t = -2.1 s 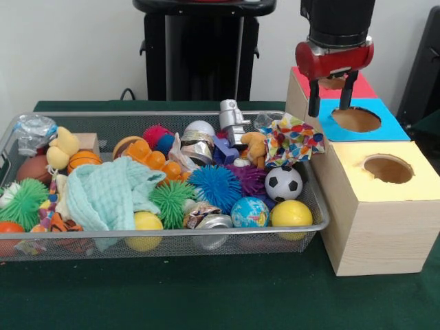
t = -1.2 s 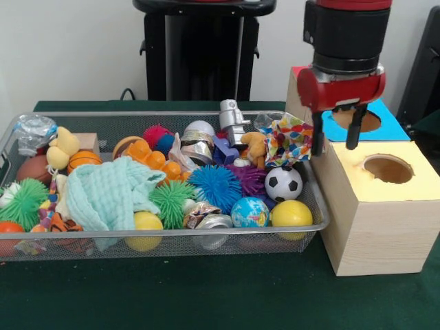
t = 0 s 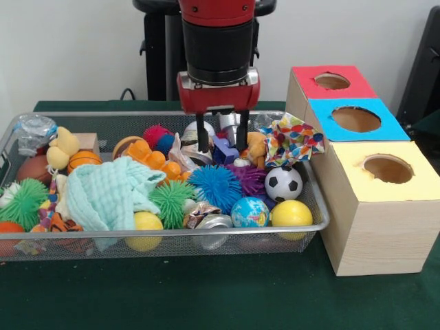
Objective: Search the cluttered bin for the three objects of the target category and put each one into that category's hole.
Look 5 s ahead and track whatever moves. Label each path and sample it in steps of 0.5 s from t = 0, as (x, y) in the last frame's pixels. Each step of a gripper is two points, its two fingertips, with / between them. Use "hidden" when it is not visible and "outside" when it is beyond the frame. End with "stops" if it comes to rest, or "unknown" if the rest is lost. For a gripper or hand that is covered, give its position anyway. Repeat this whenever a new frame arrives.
crumpled polka-dot paper: (292, 140) (292, 140) (292, 140) (293, 139) (293, 139) (292, 140) (292, 140) (292, 141) (291, 142) (289, 146) (285, 152)
tan plush toy: (255, 148) (255, 148) (255, 148) (255, 148) (255, 148) (255, 148) (255, 148) (255, 148) (255, 148) (250, 147) (243, 144)
gripper: (232, 152)/(205, 155) (262, 143)/(236, 147) (288, 142)/(264, 147) (304, 139)/(281, 145) (315, 132)/(292, 138) (316, 101)/(292, 106) (312, 98)/(288, 104) (315, 121)/(292, 127) (315, 137)/(291, 144) (311, 152)/(287, 158) (307, 165)/(284, 171)

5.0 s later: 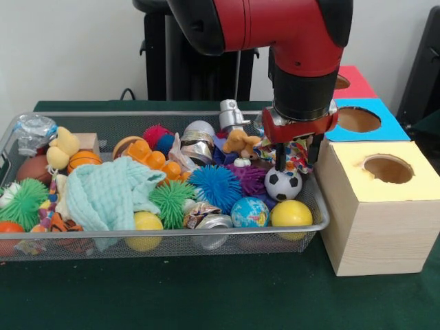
crumpled polka-dot paper: (285, 152) (283, 152) (287, 146) (303, 116) (331, 88) (359, 107) (386, 134) (403, 155) (397, 165) (380, 167) (383, 169)
gripper: (307, 166)/(284, 172) (292, 174)/(292, 174) (296, 170)/(296, 170) (323, 128)/(323, 128) (349, 106)/(349, 106) (379, 130)/(379, 130) (403, 155)/(403, 155) (427, 183)/(427, 183) (426, 190)/(426, 190) (399, 192)/(399, 192) (403, 194)/(403, 194)

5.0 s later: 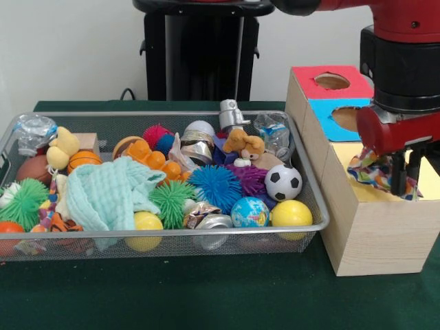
crumpled polka-dot paper: (382, 171) (386, 151) (386, 143) (387, 150) (391, 162) (381, 170) (377, 162) (376, 150) (373, 150) (377, 154) (382, 157)
gripper: (402, 195)/(402, 195) (416, 178)/(416, 178) (414, 170)/(414, 170) (415, 183)/(415, 183) (412, 199)/(412, 199) (386, 206)/(386, 206) (371, 195)/(371, 195) (368, 181)/(368, 181) (373, 182)/(373, 182) (381, 186)/(381, 186) (389, 187)/(389, 187)

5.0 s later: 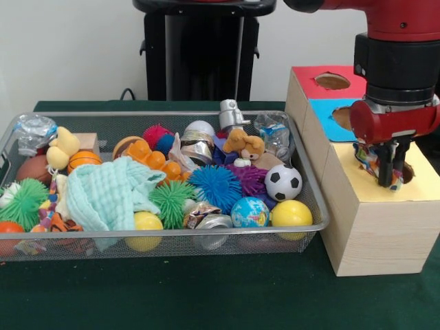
crumpled polka-dot paper: (382, 157) (383, 157) (384, 157) (384, 156) (384, 156) (386, 152) (384, 139) (383, 138) (384, 158) (391, 171) (391, 173)
gripper: (388, 186)/(388, 186) (390, 187)/(390, 187) (390, 187)/(390, 187) (389, 187)/(389, 187) (389, 186)/(389, 186) (390, 184)/(390, 184) (386, 169)/(386, 169) (383, 164)/(383, 164) (379, 191)/(379, 191) (390, 219)/(390, 219) (390, 222)/(390, 222)

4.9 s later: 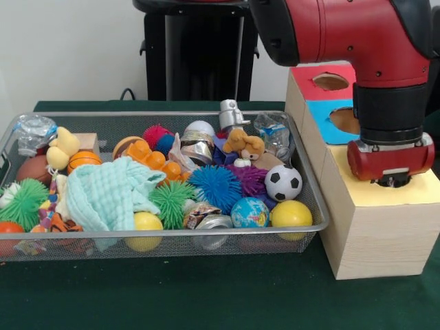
crumpled polka-dot paper: (390, 173) (391, 174) (393, 173) (393, 169) (390, 162) (385, 154) (379, 148) (376, 147) (376, 148) (383, 162) (385, 167)
gripper: (390, 222)/(390, 222) (391, 221)/(390, 221) (392, 221)/(390, 221) (394, 215)/(387, 217) (396, 204)/(384, 206) (395, 187)/(377, 190) (395, 177)/(375, 181) (388, 175)/(388, 175) (388, 176)/(388, 176) (381, 219)/(381, 219) (385, 227)/(385, 227)

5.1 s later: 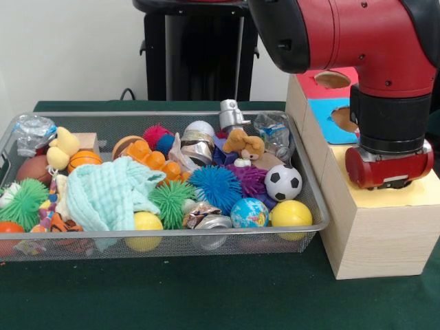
crumpled polka-dot paper: (386, 168) (387, 168) (388, 166) (390, 163) (392, 162) (396, 158) (394, 152) (396, 148) stops
gripper: (385, 227)/(385, 227) (389, 223)/(389, 223) (410, 214)/(410, 214) (413, 210)/(413, 210) (414, 210)/(414, 210) (417, 206)/(416, 206) (418, 184)/(417, 185) outside/(439, 171) outside outside outside

